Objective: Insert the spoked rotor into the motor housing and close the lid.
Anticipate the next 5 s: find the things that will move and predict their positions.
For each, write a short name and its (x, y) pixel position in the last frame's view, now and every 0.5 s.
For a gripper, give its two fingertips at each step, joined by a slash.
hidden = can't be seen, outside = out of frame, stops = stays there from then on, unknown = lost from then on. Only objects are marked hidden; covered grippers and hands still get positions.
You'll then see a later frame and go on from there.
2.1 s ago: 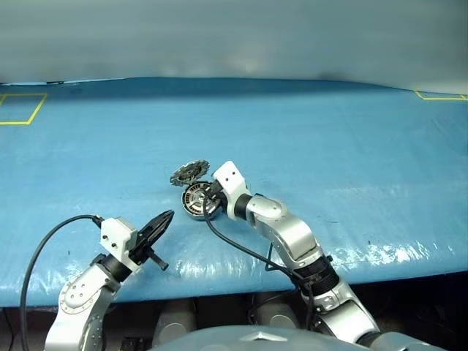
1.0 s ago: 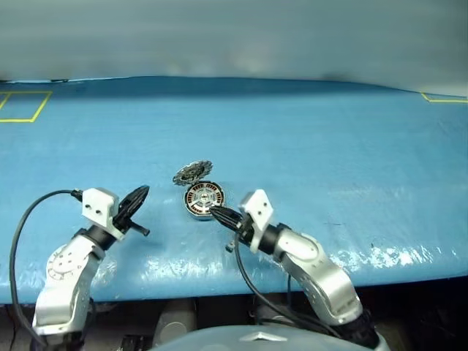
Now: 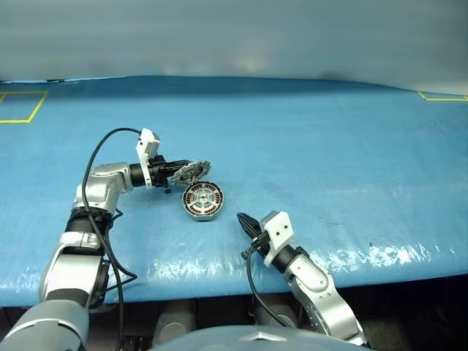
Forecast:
round silver motor lid: (191, 173) (201, 193) (203, 198) (204, 198) (204, 197) (203, 197) (202, 197) (201, 197) (201, 198) stops
left gripper: (190, 161)/(192, 163) (207, 177)/(208, 180) (212, 187)/(213, 190) (195, 180)/(197, 183) (176, 191)/(179, 193) (178, 209)/(180, 211) (182, 217)/(184, 219) (181, 219)/(183, 220) (181, 220)/(183, 222) (183, 218)/(185, 220) (186, 216)/(188, 219)
right gripper: (237, 214)/(239, 213) (235, 218)/(238, 215) (237, 216)/(239, 215) (235, 199)/(245, 192) (207, 191)/(227, 175) (185, 199)/(210, 177) (183, 203)/(207, 181) (185, 202)/(206, 181) (187, 203)/(206, 182) (186, 207)/(204, 184) (186, 207)/(201, 183)

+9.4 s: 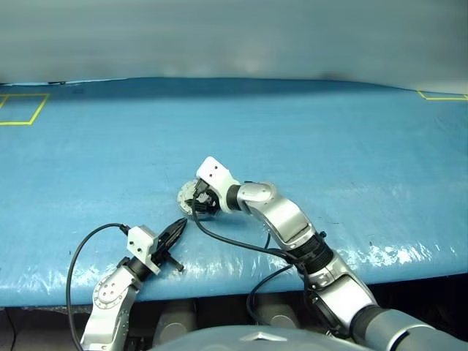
left gripper: (185, 218)/(187, 219) (185, 217)/(188, 219) (186, 216)/(188, 219) (182, 217)/(184, 219) (167, 184)/(169, 186) (170, 180)/(172, 182) (177, 184)/(179, 187) (185, 189)/(186, 192) stops
right gripper: (184, 201)/(200, 181) (184, 203)/(200, 182) (183, 204)/(200, 183) (181, 204)/(199, 183) (181, 205)/(199, 183) (181, 206)/(202, 183) (182, 208)/(206, 184) (182, 210)/(210, 184) (201, 214)/(224, 196) (214, 207)/(229, 208) (210, 198)/(216, 210)

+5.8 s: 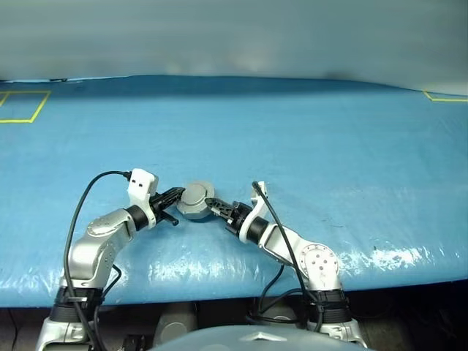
round motor housing: (196, 200) (196, 200) (199, 197) (200, 179) (197, 160) (188, 169) (187, 168) (182, 162) (164, 147) (179, 132) (169, 135)
round silver motor lid: (195, 197) (195, 197) (199, 194) (200, 176) (196, 157) (188, 167) (187, 165) (181, 159) (164, 145) (179, 130) (169, 132)
left gripper: (183, 187)/(184, 190) (182, 186)/(184, 189) (186, 174)/(184, 180) (182, 167)/(183, 180) (184, 164)/(187, 184) (178, 157)/(186, 183) (189, 160)/(191, 181) (184, 154)/(185, 172) (167, 140)/(169, 155) (184, 124)/(184, 139) (172, 123)/(173, 139)
right gripper: (205, 200)/(210, 209) (206, 200)/(210, 209) (210, 197)/(214, 207) (211, 179)/(215, 191) (208, 162)/(211, 175) (200, 170)/(203, 182) (201, 169)/(204, 181) (198, 185)/(216, 175) (198, 208)/(222, 181) (215, 209)/(242, 189) (222, 208)/(249, 193)

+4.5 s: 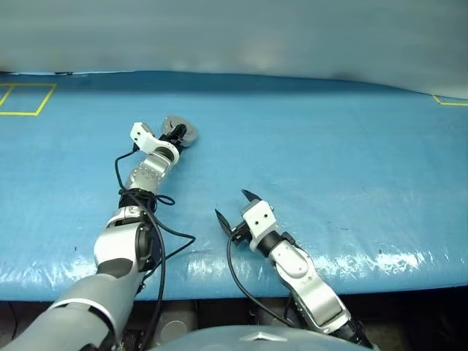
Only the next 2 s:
round motor housing: (179, 132) (169, 135) (170, 136) stops
round silver motor lid: (179, 130) (169, 132) (170, 133) stops
left gripper: (184, 124)/(184, 139) (172, 123)/(173, 139) (167, 143)/(179, 157) (162, 162)/(186, 175) (159, 174)/(190, 186)
right gripper: (215, 209)/(242, 189) (222, 208)/(249, 193) (232, 205)/(260, 191) (241, 201)/(270, 188) (247, 199)/(277, 187)

